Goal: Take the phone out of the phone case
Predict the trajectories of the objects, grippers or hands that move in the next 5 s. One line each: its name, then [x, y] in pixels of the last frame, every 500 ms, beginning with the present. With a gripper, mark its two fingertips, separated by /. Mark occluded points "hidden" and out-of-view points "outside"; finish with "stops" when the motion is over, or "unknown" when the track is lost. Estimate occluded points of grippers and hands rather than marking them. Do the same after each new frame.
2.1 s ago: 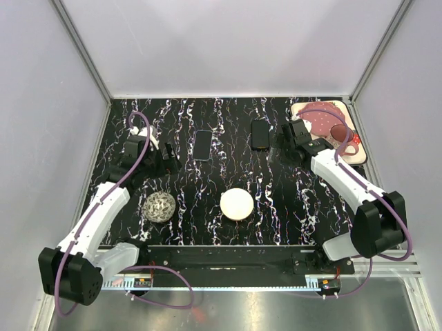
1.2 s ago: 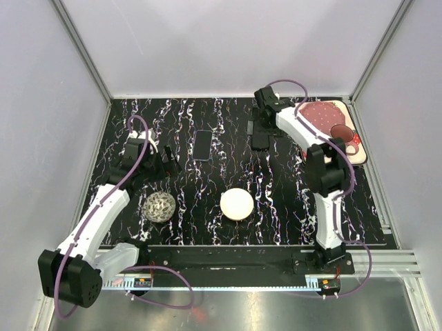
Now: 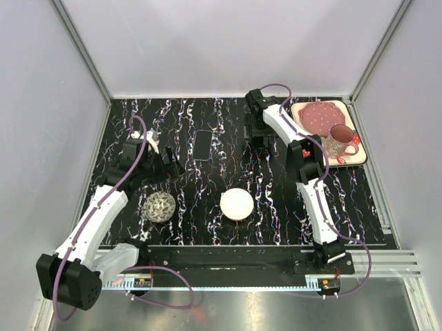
teal phone: [260, 134] [260, 134] [256, 146] [247, 153] [241, 154] [241, 154] [240, 154] [242, 154] [229, 108] [230, 111] [230, 114]
black phone case: [260, 134] [260, 134] [256, 146] [247, 153] [241, 154] [241, 154] [240, 154] [242, 154] [229, 108] [230, 111] [230, 114]
robot's left gripper: [163, 176]/[184, 171] [162, 181]/[183, 172] [181, 162]/[197, 148] [196, 158]/[211, 145] [216, 160]/[232, 148] [226, 156]/[241, 144] [234, 159]/[245, 152] [241, 150]/[242, 150] [229, 100]/[229, 99] [232, 107]/[232, 106] [232, 106]/[232, 105]
robot's right gripper: [251, 141]/[272, 140] [252, 142]/[268, 143] [250, 155]/[266, 158] [239, 159]/[253, 165] [236, 158]/[249, 164] [235, 161]/[249, 167] [234, 161]/[248, 167] [241, 152]/[257, 159] [256, 131]/[264, 140] [252, 121]/[253, 128] [241, 127]/[241, 131]

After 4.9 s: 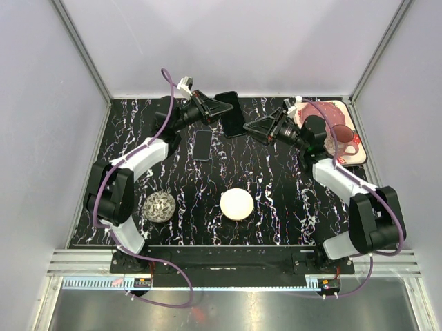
teal phone: [231, 114] [227, 111] [222, 107] [215, 96] [216, 99] [224, 112] [217, 110] [216, 110] [214, 110] [209, 105] [202, 93]
black phone case: [231, 114] [227, 111] [222, 107] [215, 96] [216, 99] [224, 112] [217, 110] [216, 110] [214, 110] [209, 105] [202, 93]
robot's left gripper: [232, 106]/[232, 105] [232, 105]/[232, 104] [223, 100]/[223, 99] [214, 88]/[214, 87] [214, 92]/[214, 91] [222, 106]/[222, 105] [215, 103]/[215, 102] [215, 103]/[215, 102] [214, 104]/[214, 103] [210, 101]/[210, 101] [200, 87]/[199, 87]
robot's right gripper: [244, 125]/[244, 130] [241, 128]/[241, 129] [237, 120]/[237, 121] [234, 104]/[234, 105] [240, 94]/[236, 98] [259, 81]/[242, 94] [255, 105]/[242, 116] [243, 115]/[237, 122] [236, 121]/[236, 121] [233, 118]/[233, 118] [226, 101]/[226, 101]

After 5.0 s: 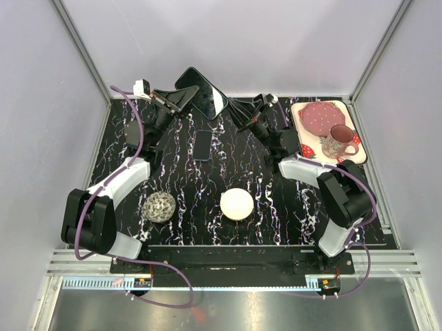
teal phone: [202, 93] [203, 96] [205, 99] [210, 100] [226, 109] [242, 118] [271, 135] [266, 147] [263, 154] [258, 154] [233, 156]
black phone case: [202, 93] [203, 96] [205, 99] [211, 100] [227, 109] [243, 118] [273, 135] [268, 147] [264, 154] [261, 154] [257, 153]
robot's left gripper: [199, 87]/[199, 86] [202, 89]/[201, 88] [201, 88]/[200, 87] [207, 92]/[206, 91] [212, 94]/[212, 93] [233, 123]/[228, 110] [224, 136]/[232, 123] [227, 155]/[241, 145] [233, 166]/[249, 158] stops
robot's right gripper: [226, 101]/[226, 101] [227, 108]/[226, 108] [225, 105]/[225, 106] [218, 113]/[219, 115] [217, 115]/[217, 116] [242, 128]/[242, 129] [272, 144]/[274, 145] [267, 170]/[270, 170] [264, 168]/[266, 168] [258, 166]/[261, 167] [253, 162]/[255, 163]

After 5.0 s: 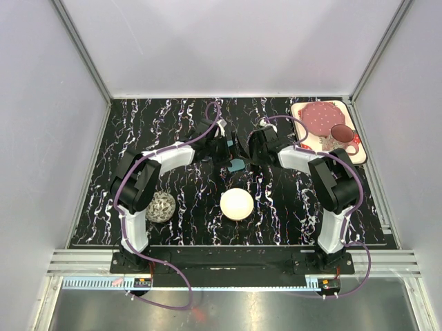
black phone case: [256, 153] [265, 158] [269, 160] stops
phone in clear case: [202, 146] [202, 146] [202, 146] [202, 146] [202, 146] [202, 146] [207, 152] [208, 155] [208, 155] [207, 155] [218, 148]
robot's left gripper: [233, 165]/[249, 158] [217, 160]/[236, 155] [192, 151]/[214, 150] [188, 155]/[209, 156] [190, 155]/[210, 156] [193, 154]/[210, 154] [197, 161]/[214, 159] [200, 165]/[215, 161] [200, 166]/[216, 162] [200, 165]/[216, 160] [187, 142]/[204, 135]
robot's right gripper: [252, 162]/[255, 163] [264, 161]/[277, 166] [271, 153]/[292, 160] [274, 155]/[295, 162] [274, 156]/[295, 163] [274, 157]/[294, 165] [258, 139]/[273, 150] [227, 141]/[238, 152] [215, 146]/[224, 156] [211, 155]/[211, 155] [221, 148]/[221, 148]

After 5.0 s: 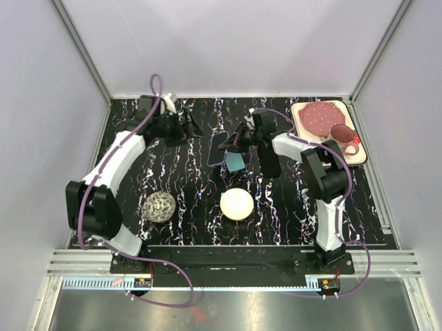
phone in clear case: [218, 149] [220, 137] [218, 138] [215, 138] [211, 133] [208, 129] [207, 129] stops
robot's left gripper: [188, 142]/[204, 135] [196, 140]/[206, 129] [213, 130]/[216, 122] [223, 126]/[223, 125] [213, 119]/[213, 118] [210, 114]/[211, 113] [210, 113]/[211, 112] [208, 118]/[208, 115] stops
robot's right gripper: [220, 148]/[221, 148] [223, 136]/[223, 137] [223, 136]/[223, 136] [218, 139]/[218, 140] [226, 143]/[229, 152] [229, 137]/[227, 145] [222, 139]/[220, 144] [215, 141]/[215, 141] [215, 138]/[214, 140] [216, 135]/[215, 138] [218, 134]/[215, 140]

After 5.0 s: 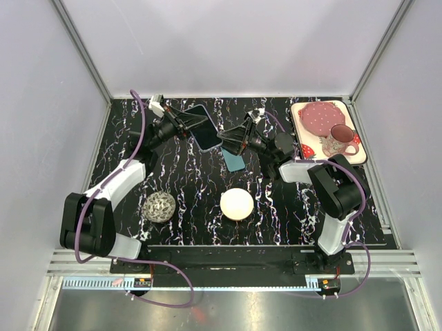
phone in clear case: [204, 128] [203, 127] [202, 127] [201, 126] [191, 115] [176, 88] [182, 86] [185, 94] [189, 100] stops
robot's left gripper: [206, 118]/[206, 117] [206, 116]/[206, 116] [205, 116]/[205, 115] [204, 116]/[204, 115] [194, 105]/[194, 104] [179, 74]/[178, 73] [174, 67]/[173, 67] [185, 81]/[184, 81] [190, 88]/[189, 87] [192, 89]/[191, 88] [193, 90]/[193, 89]
robot's right gripper: [218, 134]/[215, 140] [219, 134]/[216, 140] [218, 136]/[216, 139] [213, 142]/[213, 142] [205, 129]/[205, 129] [197, 100]/[197, 100] [200, 79]/[200, 79] [209, 100]/[204, 105] [234, 96]/[233, 101] [218, 113]/[225, 117] [223, 111]/[230, 114]

